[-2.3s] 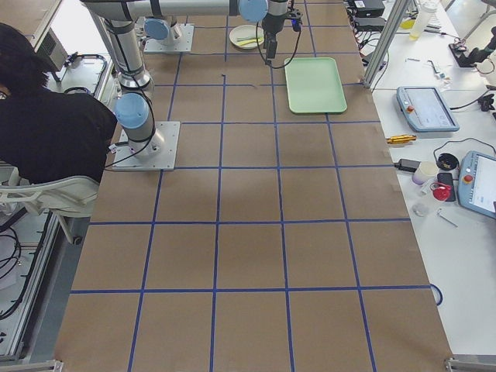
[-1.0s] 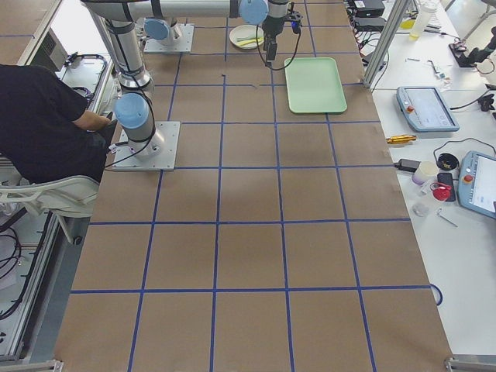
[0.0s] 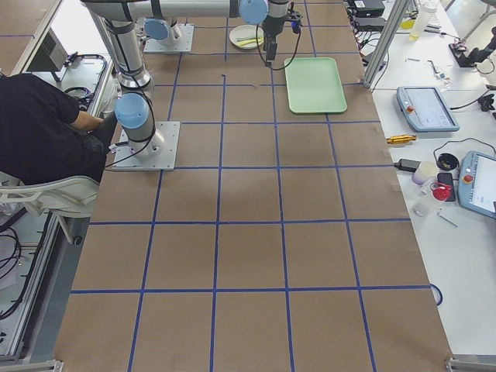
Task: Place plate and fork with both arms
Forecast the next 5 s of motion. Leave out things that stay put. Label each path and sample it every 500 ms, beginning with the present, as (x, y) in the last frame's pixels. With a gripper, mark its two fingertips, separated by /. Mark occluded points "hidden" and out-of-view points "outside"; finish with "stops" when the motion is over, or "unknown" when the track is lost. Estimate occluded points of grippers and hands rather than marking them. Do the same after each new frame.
white round plate: (246, 36) (246, 36) (246, 36) (246, 36) (246, 36) (250, 34) (254, 32) (264, 34) (283, 42) (298, 51) (304, 68)
yellow plastic fork: (250, 41) (250, 41) (250, 41) (250, 41) (250, 41) (253, 39) (257, 36) (266, 38) (284, 47) (300, 57) (305, 74)
pale green spoon: (248, 38) (248, 38) (248, 38) (248, 38) (248, 38) hidden hidden hidden hidden (298, 54) (303, 71)
right gripper: outside outside outside outside (249, 27)/(249, 25) (252, 25)/(252, 23) (255, 23)/(255, 21) (265, 25)/(265, 22) (282, 32)/(282, 29) (297, 41)/(297, 39) (303, 58)/(304, 56)

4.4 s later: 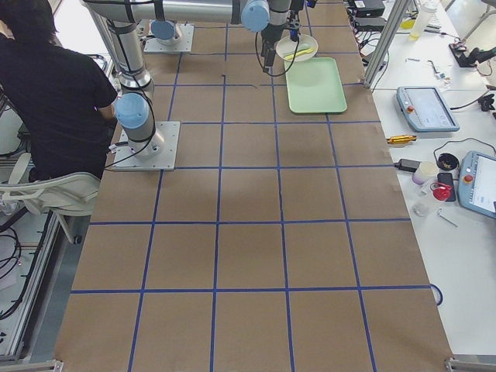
white round plate: (297, 47) (302, 64) (308, 80) stops
yellow plastic fork: (298, 53) (304, 70) (308, 86) stops
pale green spoon: (297, 50) (302, 67) (307, 82) stops
left gripper: (267, 68)/(269, 65) (267, 68)/(269, 65) (268, 68)/(270, 65) (279, 71)/(282, 68) (291, 75)/(293, 72) (301, 82)/(303, 78) (309, 88)/(311, 84) (308, 92)/(310, 87) stops
right gripper: (295, 37)/(295, 35) (302, 54)/(302, 52) (308, 69)/(309, 66) (310, 59)/(310, 55) (305, 44)/(306, 41) (293, 25)/(294, 23) (282, 11)/(285, 10) stops

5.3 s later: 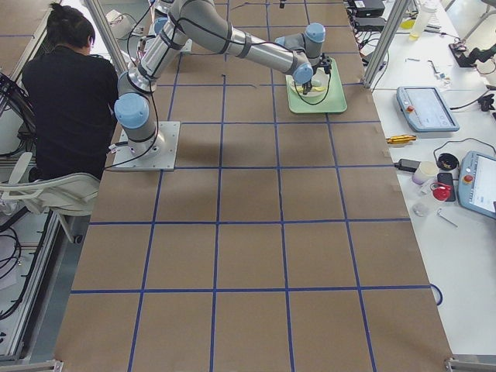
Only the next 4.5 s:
yellow plastic fork: (311, 88) (315, 87) (319, 86) (319, 91) (318, 99) stops
left gripper: (305, 92)/(307, 89) (309, 91)/(311, 88) (313, 89)/(315, 86) (313, 94)/(315, 91) (313, 100)/(314, 96) (304, 92)/(306, 88) (292, 75)/(294, 72) (280, 60)/(282, 57) (276, 59)/(279, 56) (272, 58)/(275, 55)

